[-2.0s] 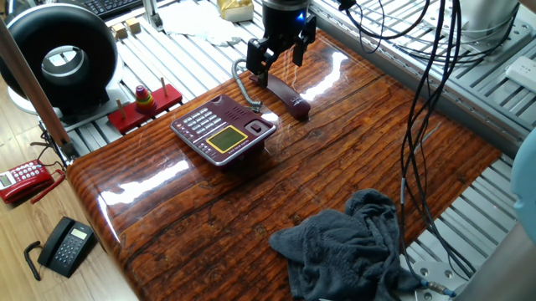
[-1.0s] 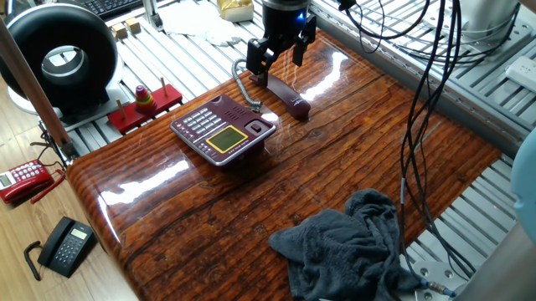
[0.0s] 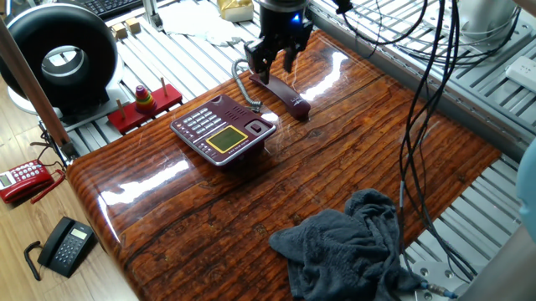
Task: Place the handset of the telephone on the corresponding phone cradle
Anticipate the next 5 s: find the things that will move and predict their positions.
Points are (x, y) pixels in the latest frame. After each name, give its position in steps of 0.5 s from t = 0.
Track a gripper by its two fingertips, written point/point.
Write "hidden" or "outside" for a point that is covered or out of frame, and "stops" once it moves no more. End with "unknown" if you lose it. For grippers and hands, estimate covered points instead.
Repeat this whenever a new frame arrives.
gripper: (275, 77)/(276, 77) (273, 78)/(274, 78) (284, 71)/(284, 71) (280, 65)/(280, 65) (284, 70)/(284, 70) (286, 73)/(286, 72) (286, 73)/(286, 73) (291, 70)/(292, 70) (288, 64)/(289, 64) (289, 63)/(289, 63) (289, 53)/(290, 53)

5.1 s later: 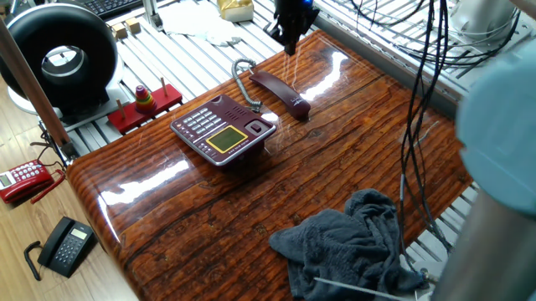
gripper: (290, 52)/(290, 52) (292, 49)/(293, 49) (289, 58)/(289, 58) (284, 65)/(288, 63) (278, 68)/(290, 63) (276, 68)/(294, 58) (271, 68)/(296, 53) (269, 67)/(295, 52) (268, 68)/(294, 53) (268, 71)/(293, 56) (267, 77)/(292, 62)

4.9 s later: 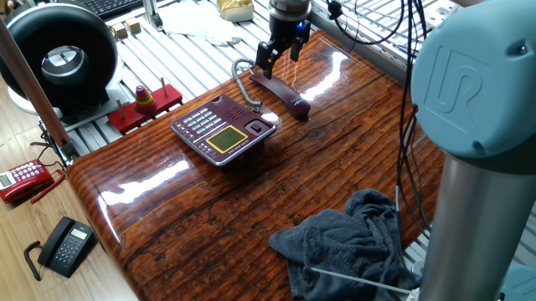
gripper: (267, 76)/(292, 62) (267, 81)/(291, 67) (268, 83)/(292, 69) (266, 86)/(290, 73) (268, 90)/(290, 76) (270, 91)/(291, 77) (270, 91)/(291, 78) (269, 92)/(290, 78) (271, 96)/(292, 83) stops

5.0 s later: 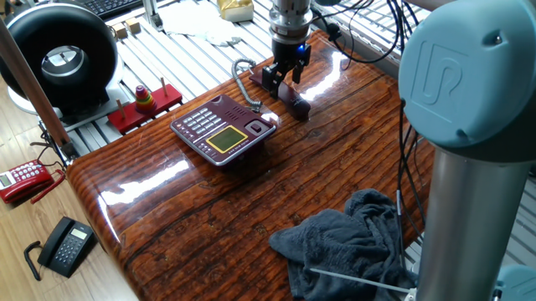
maroon telephone handset: (282, 92) (282, 92) (282, 92) (282, 92) (282, 92) (283, 91) (284, 89) (285, 87) (282, 84) (278, 82) (275, 80)
gripper: (274, 97)/(294, 83) (272, 98)/(292, 85) (273, 98)/(291, 87) (273, 98)/(289, 88) (274, 97)/(289, 88) (275, 97)/(289, 88) (276, 96)/(289, 88) (277, 93)/(290, 85) (276, 89)/(289, 82) (273, 86)/(285, 79) (269, 85)/(280, 79)

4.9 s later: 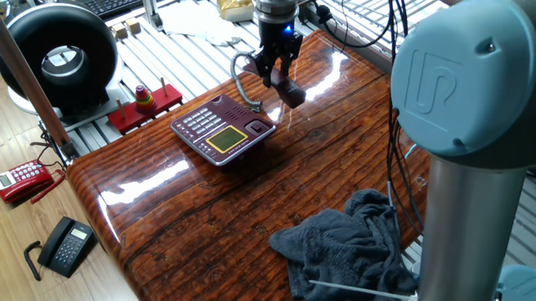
maroon telephone handset: (276, 80) (269, 82) (263, 85) (258, 89) (253, 93) (247, 97) (243, 102) (241, 105) (241, 105) stops
gripper: (270, 85)/(282, 79) (264, 86)/(275, 81) (259, 88)/(271, 83) (253, 93)/(265, 88) (244, 96)/(255, 92) (242, 100)/(252, 95) (238, 104)/(249, 99) (237, 110)/(247, 105) (236, 111)/(246, 106) (235, 109)/(246, 103) (232, 108)/(243, 102)

